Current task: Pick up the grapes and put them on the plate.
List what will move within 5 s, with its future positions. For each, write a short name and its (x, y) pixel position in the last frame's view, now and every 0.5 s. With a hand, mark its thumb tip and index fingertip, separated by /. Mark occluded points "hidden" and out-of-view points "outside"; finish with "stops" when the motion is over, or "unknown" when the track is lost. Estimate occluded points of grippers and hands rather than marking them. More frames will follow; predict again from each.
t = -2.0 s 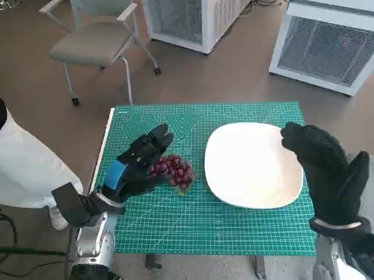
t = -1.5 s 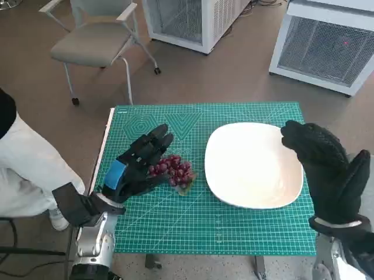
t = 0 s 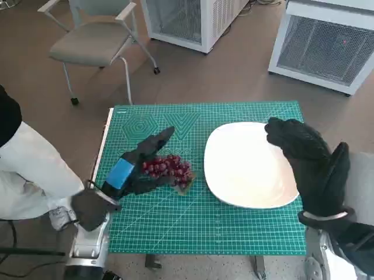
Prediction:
bunch of red grapes: (167, 172) (167, 172) (167, 172) (167, 172) (167, 172) (167, 172) (166, 171) hidden hidden hidden (172, 146)
left black-gloved robot hand: (172, 179)/(172, 128) (173, 183)/(178, 139) (174, 186)/(184, 149) (173, 187)/(186, 155) (172, 186)/(185, 157) (173, 186)/(187, 157) (173, 183)/(188, 156) (173, 179)/(188, 155) (174, 175)/(188, 153) (176, 169)/(190, 148) (183, 154)/(196, 132)
right black-gloved robot hand: (344, 144)/(272, 120) (345, 145)/(274, 121) (347, 147)/(275, 122) (348, 148)/(276, 123) (349, 149)/(277, 123) (351, 152)/(279, 125) (351, 152)/(279, 125) (350, 151)/(279, 125) (349, 151)/(279, 125) (349, 150)/(279, 125) (353, 149)/(281, 123)

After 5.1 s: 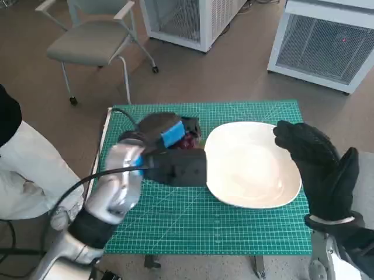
bunch of red grapes: (172, 146) (172, 141) (185, 143) (220, 136) (253, 131) (258, 137) (255, 144) (253, 161) (254, 175) stops
left black-gloved robot hand: (184, 152)/(197, 129) (186, 149)/(200, 122) (198, 150)/(212, 125) (232, 144)/(246, 121) (266, 140)/(281, 117) (271, 146)/(287, 123) (269, 150)/(284, 125) (270, 154)/(287, 125) (272, 152)/(290, 118) (268, 146)/(285, 105) (242, 136)/(247, 85)
right black-gloved robot hand: (353, 149)/(281, 123) (354, 150)/(282, 123) (358, 151)/(285, 123) (367, 155)/(293, 125) (373, 159)/(303, 127) (373, 162)/(308, 128) (373, 162)/(309, 127) (373, 162)/(308, 128) (373, 161)/(307, 128) (373, 160)/(306, 126) (373, 158)/(304, 124)

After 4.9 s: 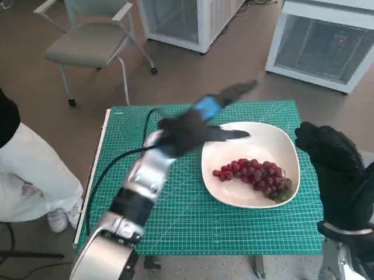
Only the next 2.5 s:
left black-gloved robot hand: (248, 135)/(256, 83) (198, 142)/(192, 97) (182, 156)/(174, 108) (168, 167)/(160, 118) (168, 171)/(160, 121) (168, 173)/(160, 124)
right black-gloved robot hand: (373, 159)/(305, 124) (373, 156)/(300, 124) (370, 156)/(297, 125) stops

